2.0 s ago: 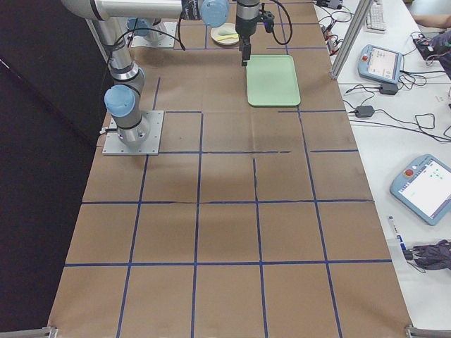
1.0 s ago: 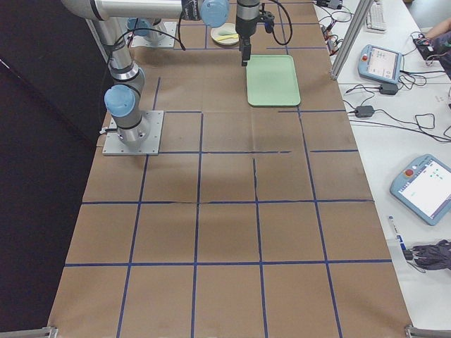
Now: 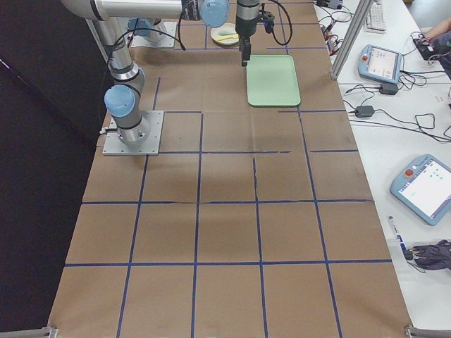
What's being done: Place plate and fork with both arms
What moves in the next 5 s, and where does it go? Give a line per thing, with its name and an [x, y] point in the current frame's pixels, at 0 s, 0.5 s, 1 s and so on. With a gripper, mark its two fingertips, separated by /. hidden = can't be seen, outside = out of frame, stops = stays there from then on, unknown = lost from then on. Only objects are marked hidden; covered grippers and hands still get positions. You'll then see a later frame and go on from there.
round white plate: [225, 35] [225, 35] [225, 35] [225, 35] [225, 35] [225, 35] [225, 35] [225, 35] [227, 35] [233, 35] [239, 33]
yellow plastic fork: [228, 37] [228, 37] [228, 37] [228, 37] [228, 37] [228, 37] [228, 37] [228, 37] [229, 37] [235, 37] [241, 35]
pale green spoon: [228, 32] [228, 32] [228, 32] [228, 32] [228, 32] [228, 32] [228, 32] [228, 32] [229, 32] [234, 32] [241, 31]
robot's left gripper: outside/[236, 1] outside/[233, 5] [227, 7]/[230, 15] [230, 16]/[232, 22] [232, 18]/[232, 24] [229, 20]/[229, 26] [229, 22]/[229, 27] [229, 24]/[230, 27] [230, 25]/[230, 26] [232, 25]/[232, 25] [237, 22]/[237, 22]

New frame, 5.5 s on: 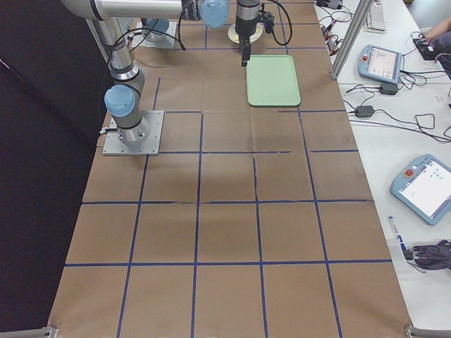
round white plate: [245, 32] [259, 39] [268, 54] [272, 66] [272, 71] [272, 73] stops
yellow plastic fork: [246, 34] [259, 42] [268, 57] [273, 68] [273, 73] [272, 75] stops
pale green spoon: [247, 30] [260, 37] [269, 52] [274, 64] [274, 69] [273, 70] stops
robot's left gripper: [245, 22]/[245, 22] [260, 29]/[260, 29] [270, 43]/[270, 43] [274, 54]/[274, 55] [273, 60]/[273, 60] [273, 61]/[273, 61] [272, 62]/[272, 63] [271, 63]/[271, 63] [274, 63]/[274, 63] [276, 63]/[275, 64] [274, 52]/[272, 56]

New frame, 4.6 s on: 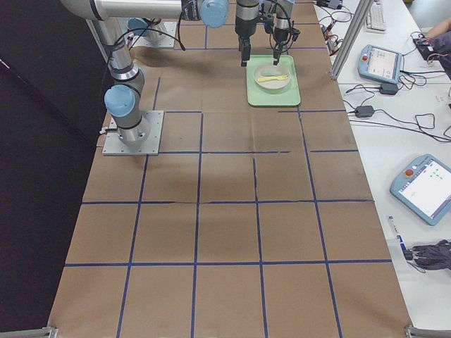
robot's left gripper: [276, 62]/[275, 64] [273, 46]/[271, 51] [259, 24]/[258, 33] outside/[235, 7] outside outside outside outside outside outside outside
robot's right gripper: [241, 52]/[243, 66] [241, 52]/[243, 66] [241, 52]/[243, 66] [242, 51]/[244, 65] [247, 51]/[249, 66] [258, 49]/[260, 63] [269, 43]/[271, 55] [269, 52]/[271, 64] [271, 63]/[272, 74] [271, 70]/[272, 78] [267, 74]/[268, 80]

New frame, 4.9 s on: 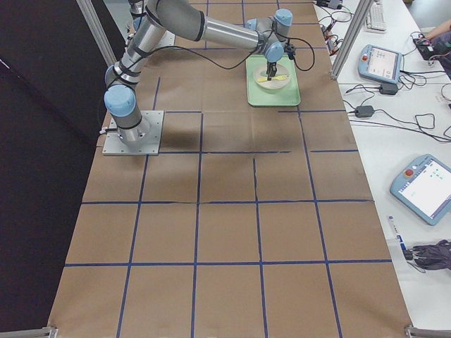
yellow plastic fork: [273, 78] [273, 78] [273, 78] [273, 78] [273, 79] [273, 79] [273, 78] [273, 73] [273, 69] [274, 80] [274, 91]
robot's right gripper: [267, 74]/[268, 80] [268, 74]/[268, 80] [267, 75]/[268, 81] [267, 77]/[268, 83] [269, 77]/[269, 83] [269, 79]/[269, 82] [270, 79]/[270, 81] [270, 71]/[271, 73] [271, 71]/[271, 74] [272, 84]/[271, 86] [272, 94]/[272, 97]

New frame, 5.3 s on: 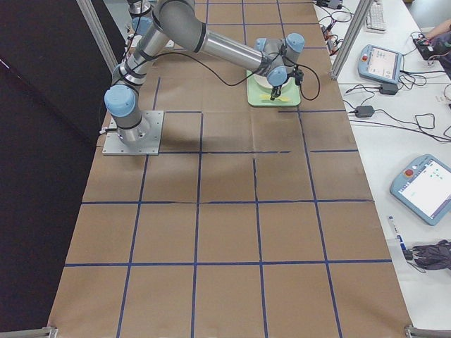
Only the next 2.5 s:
robot's right gripper: [272, 97]/[272, 99] [273, 93]/[273, 100] [270, 78]/[270, 91] [254, 67]/[253, 81] [245, 54]/[244, 68] [242, 50]/[241, 64]

